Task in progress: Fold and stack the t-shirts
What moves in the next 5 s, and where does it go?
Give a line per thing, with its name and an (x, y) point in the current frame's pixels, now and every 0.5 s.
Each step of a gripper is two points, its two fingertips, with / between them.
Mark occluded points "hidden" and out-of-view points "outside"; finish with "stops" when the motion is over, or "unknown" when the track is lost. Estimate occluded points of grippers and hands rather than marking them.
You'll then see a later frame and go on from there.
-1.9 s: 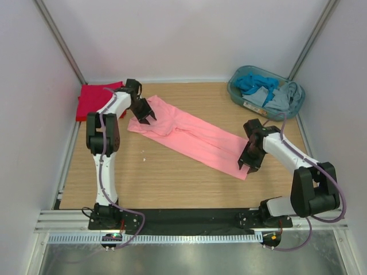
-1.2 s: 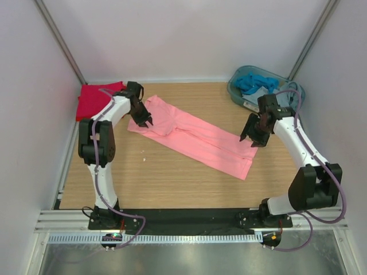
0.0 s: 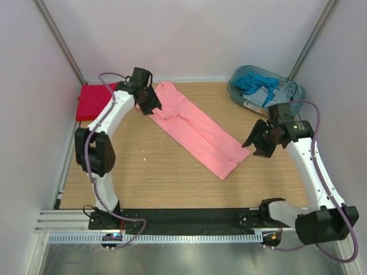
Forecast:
pink t-shirt: (192, 129) (192, 129) (192, 129) (192, 129) (190, 133) (185, 141) (180, 149) stops
robot's left gripper: (155, 114)/(162, 110) (205, 170)/(212, 167) (216, 179)/(222, 175) (219, 179)/(223, 176) (219, 178)/(219, 178) (195, 194)/(195, 194) (169, 212)/(170, 210) (165, 212)/(172, 206) (170, 212)/(175, 208) (170, 212)/(174, 208) (170, 211)/(172, 209)
robot's right gripper: (243, 146)/(254, 153) (244, 148)/(255, 155) (245, 151)/(255, 158) (246, 152)/(257, 159) (247, 153)/(258, 160) (244, 170)/(255, 176) (227, 186)/(239, 189) (220, 192)/(231, 195) (218, 196)/(227, 198) (215, 197)/(222, 199) (218, 199)/(220, 199)

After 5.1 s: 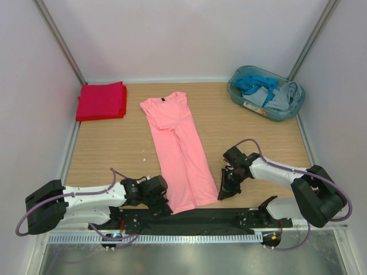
pink t-shirt: (179, 151) (179, 149) (177, 143) (175, 134) (174, 129) stops
robot's left gripper: (171, 211)/(171, 210) (174, 207)/(174, 207) (168, 185)/(168, 185) (162, 151)/(162, 151) (154, 140)/(154, 140) (152, 134)/(152, 134) (152, 127)/(154, 124) (153, 131)/(155, 128) (157, 129)/(159, 128) (150, 120)/(152, 118) (155, 149)/(158, 147)
robot's right gripper: (219, 199)/(219, 199) (219, 192)/(219, 192) (212, 171)/(212, 171) (202, 139)/(202, 139) (196, 126)/(196, 126) (193, 122)/(193, 122) (192, 117)/(195, 119) (193, 119)/(195, 120) (191, 119)/(192, 120) (192, 111)/(198, 114) (199, 136)/(206, 138)

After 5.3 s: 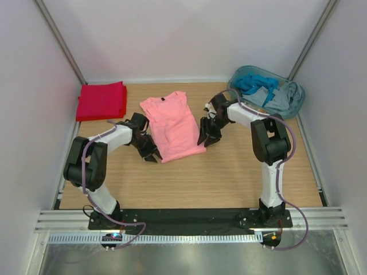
pink t-shirt: (174, 127) (174, 128) (175, 130) (178, 137) stops
robot's left gripper: (158, 161)/(161, 158) (160, 162)/(164, 159) (162, 161)/(162, 161) (154, 173)/(154, 173) (154, 144)/(158, 142) (154, 138)/(158, 137) (156, 138)/(160, 137) (159, 139)/(159, 139) (154, 137)/(154, 137) (152, 133)/(154, 132) (151, 152)/(155, 149)
robot's right gripper: (199, 144)/(205, 146) (201, 147)/(207, 148) (203, 150)/(203, 150) (205, 168)/(205, 168) (200, 153)/(206, 154) (202, 138)/(207, 139) (199, 137)/(203, 138) (201, 137)/(201, 137) (202, 136)/(202, 136) (202, 134)/(203, 135) (204, 141)/(210, 143)

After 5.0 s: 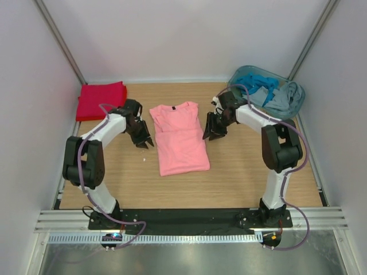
pink t-shirt: (179, 139) (179, 139) (179, 139) (180, 148) (182, 151) (182, 151) (182, 149) (182, 144) (182, 138) (186, 136) (186, 136)
robot's left gripper: (149, 148)/(154, 145) (157, 172)/(162, 169) (162, 175)/(162, 175) (158, 184)/(158, 183) (156, 187)/(162, 182) (162, 190)/(166, 186) (163, 188)/(163, 188) (160, 171)/(161, 171) (152, 143)/(153, 143) (157, 136)/(159, 135) (173, 146)/(176, 145)
robot's right gripper: (203, 139)/(209, 140) (207, 164)/(213, 165) (208, 168)/(209, 168) (212, 175)/(212, 175) (210, 182)/(216, 183) (212, 183)/(215, 184) (214, 181)/(214, 181) (215, 169)/(215, 169) (211, 139)/(211, 139) (208, 131)/(208, 131) (210, 136)/(210, 136)

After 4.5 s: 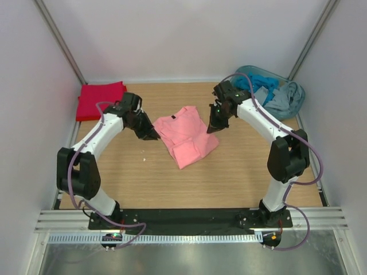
pink t-shirt: (186, 136) (186, 136) (186, 136) (186, 136) (186, 136) (186, 136) (184, 133) (181, 126) (179, 124) (178, 120) (179, 114)
robot's left gripper: (158, 139)/(160, 137) (173, 146)/(176, 145) (173, 145)/(177, 145) (173, 148)/(177, 147) (173, 148)/(176, 148) (175, 145)/(175, 145) (170, 132)/(170, 132) (157, 116)/(157, 116) (152, 114)/(152, 114) (149, 115)/(149, 115) (154, 100)/(154, 100)
robot's right gripper: (209, 132)/(209, 132) (210, 136)/(210, 136) (210, 135)/(210, 135) (210, 135)/(210, 135) (209, 135)/(209, 135) (209, 135)/(209, 135) (206, 121)/(206, 121) (199, 104)/(199, 104) (192, 99)/(192, 99) (188, 99)/(188, 99) (195, 92)/(195, 92)

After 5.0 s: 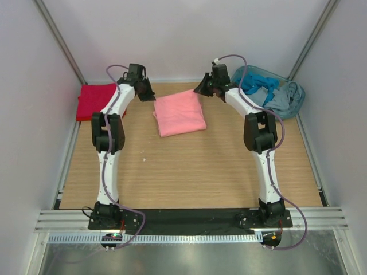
robot's left gripper: (155, 99)/(155, 99) (149, 102)/(153, 100) (162, 118)/(168, 115) (161, 132)/(166, 130) (165, 105)/(171, 103) (160, 104)/(165, 100) (162, 106)/(167, 102) (163, 130)/(168, 127) (154, 115)/(162, 111) (158, 117)/(165, 112) (162, 114)/(168, 110)
robot's right gripper: (196, 91)/(196, 91) (198, 95)/(204, 98) (203, 117)/(208, 119) (207, 137)/(210, 137) (199, 119)/(202, 120) (195, 107)/(199, 110) (194, 107)/(196, 108) (198, 126)/(199, 128) (201, 129)/(206, 132) (204, 132)/(210, 135) (205, 135)/(211, 137)

